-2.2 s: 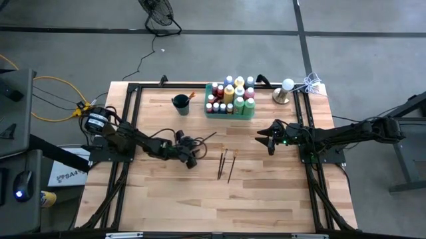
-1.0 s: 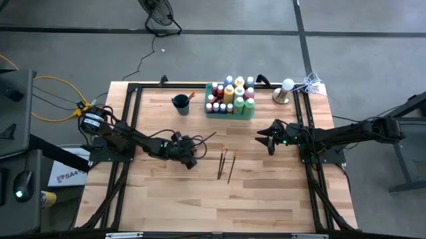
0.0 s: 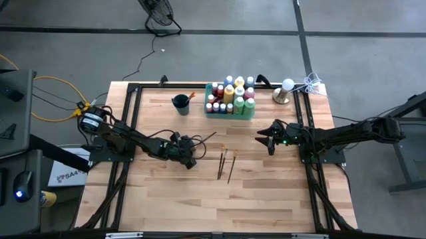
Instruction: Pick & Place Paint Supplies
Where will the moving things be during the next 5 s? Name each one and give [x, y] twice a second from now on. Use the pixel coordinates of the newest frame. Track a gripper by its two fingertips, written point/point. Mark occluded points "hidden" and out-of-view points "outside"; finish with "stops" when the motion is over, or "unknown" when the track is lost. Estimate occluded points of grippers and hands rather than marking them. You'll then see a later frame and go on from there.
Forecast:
thin black paintbrush: [203, 141] [202, 142] [196, 143] [188, 139] [182, 139] hidden [180, 142] [182, 143] [180, 141] stops
robot's left gripper: [185, 149]/[187, 152] [186, 151]/[186, 151] [184, 150]/[184, 150] [179, 141]/[179, 141] [182, 131]/[182, 131] [181, 131]/[181, 131] [189, 128]/[191, 132] [188, 131]/[191, 136] [187, 133]/[190, 137] [188, 135]/[189, 137] [189, 138]/[189, 138]

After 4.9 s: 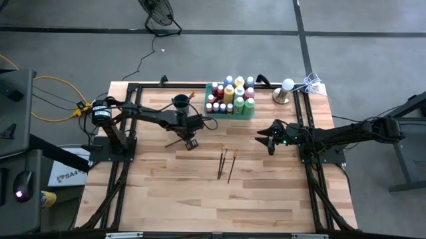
thin black paintbrush: [180, 140] [180, 137] hidden hidden hidden hidden [184, 101] stops
robot's left gripper: [189, 137]/[189, 137] [191, 136]/[191, 136] [194, 104]/[194, 104] [187, 89]/[187, 89] [179, 85]/[179, 85] [180, 87]/[180, 87] [178, 85]/[183, 88] [178, 81]/[183, 85] [173, 80]/[177, 84] [173, 84]/[177, 88] [170, 87]/[175, 91]

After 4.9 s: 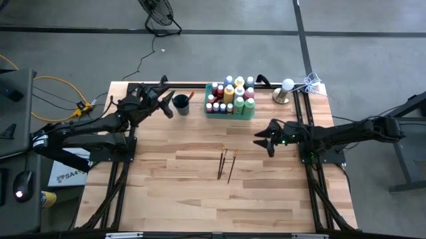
thin black paintbrush: [232, 167] [232, 167] [232, 167] [232, 167] [232, 166] [231, 166] [229, 163] [224, 151] [212, 137] [206, 131] [204, 131]
robot's left gripper: [170, 86]/[175, 90] [171, 88]/[175, 92] [173, 94]/[177, 98] [173, 97]/[177, 101] [173, 98]/[177, 102] [173, 99]/[176, 102] [173, 99]/[176, 103] [177, 105]/[180, 109] [186, 110]/[187, 114] [203, 111]/[203, 119] [211, 115]/[211, 121]
robot's right gripper: [253, 140]/[255, 135] [246, 143]/[245, 135] [241, 150]/[236, 144] [240, 152]/[235, 148] [239, 152]/[235, 149] [239, 152]/[238, 151] [239, 151]/[238, 151] [236, 137]/[236, 137] [220, 117]/[219, 117] [213, 116]/[213, 116] [212, 113]/[212, 113]

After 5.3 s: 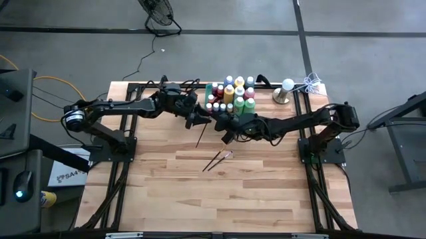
thin black paintbrush: [203, 131] [204, 127] [204, 127] [195, 117] [186, 107] [180, 99] [185, 100] stops
robot's left gripper: [211, 115]/[211, 121] [211, 120]/[211, 120] [210, 121]/[210, 121] [201, 105]/[201, 105] [184, 87]/[184, 87] [179, 87]/[180, 88] [176, 85]/[183, 90] stops
robot's right gripper: [211, 114]/[211, 114] [211, 114]/[211, 114] [210, 115]/[210, 114] [220, 104]/[221, 97] [221, 105]/[223, 97] [221, 106]/[223, 98] [221, 108]/[223, 100] [232, 140]/[230, 131] [236, 154]/[231, 146] [234, 156]/[230, 149] [231, 154]/[229, 151]

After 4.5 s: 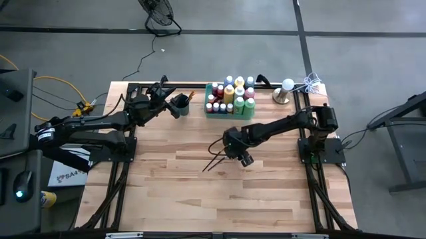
robot's right gripper: [234, 156]/[230, 149] [231, 154]/[229, 151] [234, 153]/[233, 151] [234, 152]/[234, 152] [234, 151]/[234, 151] [236, 151]/[235, 149] [236, 156]/[232, 149] [237, 156]/[236, 153] [239, 154]/[239, 154] [235, 151]/[235, 151] [229, 141]/[229, 141]

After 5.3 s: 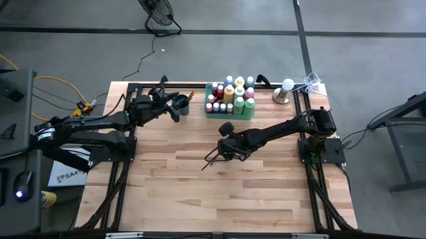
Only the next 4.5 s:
thick dark paintbrush: [220, 154] [218, 151] [224, 147] [234, 148] [241, 150] stops
robot's left gripper: [179, 92]/[184, 98] [184, 99]/[188, 104] [189, 111]/[191, 116] [191, 114]/[193, 119] stops
robot's right gripper: [229, 140]/[229, 140] [227, 135]/[227, 135] [215, 130]/[215, 130] [217, 127]/[217, 127] [243, 138]/[247, 135] [250, 142]/[259, 140] [244, 136]/[253, 135] [243, 137]/[252, 138] [245, 138]/[249, 139] [244, 138]/[246, 138]

